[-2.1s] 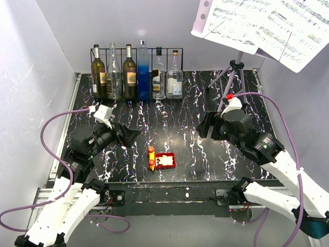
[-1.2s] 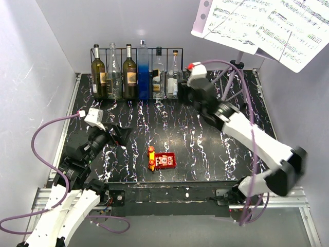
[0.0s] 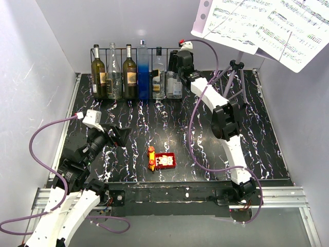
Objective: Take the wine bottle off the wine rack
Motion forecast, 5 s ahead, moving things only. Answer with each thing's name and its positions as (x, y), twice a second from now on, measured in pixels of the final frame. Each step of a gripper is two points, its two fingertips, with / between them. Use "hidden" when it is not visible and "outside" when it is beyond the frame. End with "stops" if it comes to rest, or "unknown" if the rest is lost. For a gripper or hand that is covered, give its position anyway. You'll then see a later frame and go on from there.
round clear bottle with cork stopper: (175, 79) (175, 79) (175, 79) (174, 82) (175, 88) (180, 103) (201, 124) (234, 131) (240, 132) stops
robot's left gripper: (115, 124)/(131, 128) (115, 124)/(132, 128) (115, 124)/(132, 128) (115, 124)/(132, 127) (115, 124)/(132, 127) (115, 124)/(132, 128) (114, 124)/(131, 128) (114, 124)/(131, 128) (114, 124)/(131, 127) (113, 121)/(130, 122) (123, 76)/(141, 74)
robot's right gripper: (172, 62)/(183, 63) (170, 61)/(180, 62) (172, 58)/(178, 59) (171, 61)/(178, 60) (170, 69)/(177, 67) (178, 88)/(184, 86) (199, 108)/(206, 106) (241, 109)/(250, 111) (244, 110)/(261, 117) (248, 97)/(265, 103) (193, 114)/(206, 112)

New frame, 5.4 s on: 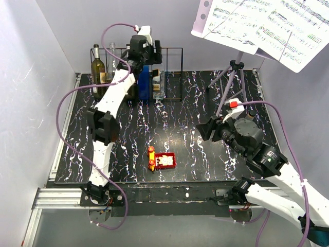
square clear bottle with black cap: (158, 76) (159, 76) (159, 76) (159, 76) (160, 78) (161, 80) (162, 83) (162, 86) (166, 95) (173, 107) (180, 121)
robot's left gripper: (150, 56)/(161, 56) (154, 59)/(164, 59) (157, 57)/(166, 58) (161, 55)/(164, 56) (163, 57)/(166, 58) (163, 61)/(166, 61) (165, 66)/(168, 67) (162, 71)/(166, 72) (166, 81)/(170, 82) (172, 93)/(176, 94) (182, 104)/(189, 109)
robot's right gripper: (197, 125)/(208, 122) (193, 132)/(204, 128) (194, 132)/(205, 129) (191, 132)/(202, 128) (195, 128)/(207, 124) (200, 126)/(212, 122) (199, 121)/(212, 118) (198, 119)/(211, 115) (197, 118)/(210, 114) (197, 116)/(210, 112) (194, 112)/(208, 109)

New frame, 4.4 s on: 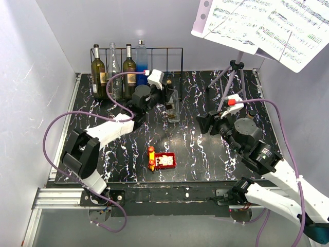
square clear bottle with black cap: (172, 104) (179, 118) (183, 126) (185, 126) (201, 129) (211, 134) stops
robot's left gripper: (170, 89)/(173, 91) (183, 104)/(187, 107) (177, 101)/(189, 110) (144, 97)/(163, 102) (121, 88)/(140, 87) (118, 67)/(136, 66) (125, 54)/(142, 53) (131, 46)/(146, 45) (135, 56)/(150, 56) (141, 56)/(150, 56) (145, 57)/(155, 59)
robot's right gripper: (197, 116)/(210, 113) (195, 113)/(208, 109) (190, 112)/(203, 108) (180, 112)/(191, 108) (199, 115)/(205, 113) (215, 121)/(221, 119) (218, 114)/(232, 112) (223, 113)/(238, 110) (216, 115)/(230, 111) (216, 115)/(229, 111) (220, 115)/(234, 111)

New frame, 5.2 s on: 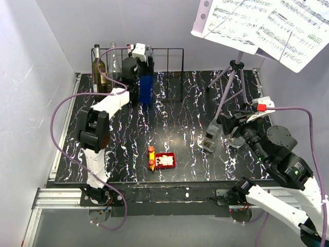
tall blue bottle: (147, 77) (163, 91) (178, 106) (184, 118) (184, 118) (192, 116) (211, 112) stops
robot's left gripper: (145, 61)/(154, 63) (161, 76)/(168, 82) (181, 93)/(183, 103) (188, 105)/(189, 116) (188, 106)/(189, 116) (182, 103)/(186, 120) (168, 87)/(179, 102) (132, 56)/(148, 58) (126, 58)/(139, 57) (129, 56)/(136, 56) (132, 55)/(135, 56)
robot's right gripper: (220, 114)/(233, 111) (216, 116)/(229, 112) (213, 115)/(226, 111) (189, 99)/(203, 96) (184, 102)/(194, 100) (193, 98)/(200, 96) (211, 94)/(219, 93) (211, 86)/(227, 85) (215, 86)/(231, 85) (208, 88)/(223, 86) (202, 87)/(216, 85)

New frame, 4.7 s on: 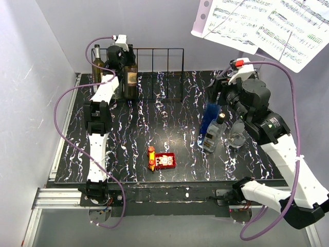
dark wine bottle with tan label: (131, 75) (132, 76) (135, 77) (137, 84) (143, 101) (150, 120) (150, 122) (160, 117) (176, 107) (192, 98) (193, 101)
robot's left gripper: (131, 55)/(136, 56) (133, 55)/(137, 56) (136, 58)/(139, 59) (135, 62)/(139, 64) (139, 87)/(142, 90) (155, 104)/(157, 108) (156, 106)/(158, 110) (153, 99)/(160, 110) (149, 95)/(160, 110) (138, 92)/(153, 106) (134, 92)/(149, 104)
robot's right gripper: (206, 88)/(221, 86) (201, 86)/(215, 84) (202, 86)/(216, 83) (201, 91)/(214, 88) (190, 99)/(201, 95) (155, 102)/(166, 97) (148, 101)/(157, 96) (152, 101)/(157, 97) (170, 88)/(177, 85) (193, 76)/(200, 75) (192, 79)/(198, 78)

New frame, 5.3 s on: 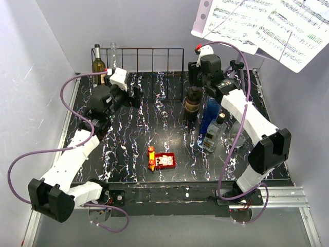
tall clear wine bottle: (114, 75) (114, 75) (114, 75) (114, 75) (114, 75) (115, 75) (115, 76) (122, 79) (132, 86) (147, 102) (159, 113)
robot's left gripper: (125, 85)/(143, 92) (103, 72)/(120, 72) (108, 55)/(120, 55) (109, 55)/(119, 55) (113, 54)/(120, 54) (114, 54)/(119, 54) (115, 54)/(120, 54) (118, 59)/(122, 60) (125, 67)/(129, 69) (145, 79)/(148, 83) (170, 104)/(172, 109)
robot's right gripper: (190, 78)/(202, 76) (197, 67)/(210, 65) (192, 85)/(204, 80) (192, 87)/(204, 82) (191, 83)/(203, 79) (189, 84)/(201, 79) (191, 85)/(202, 80) (192, 89)/(203, 84) (192, 91)/(203, 87) (191, 94)/(202, 89) (199, 97)/(210, 93)

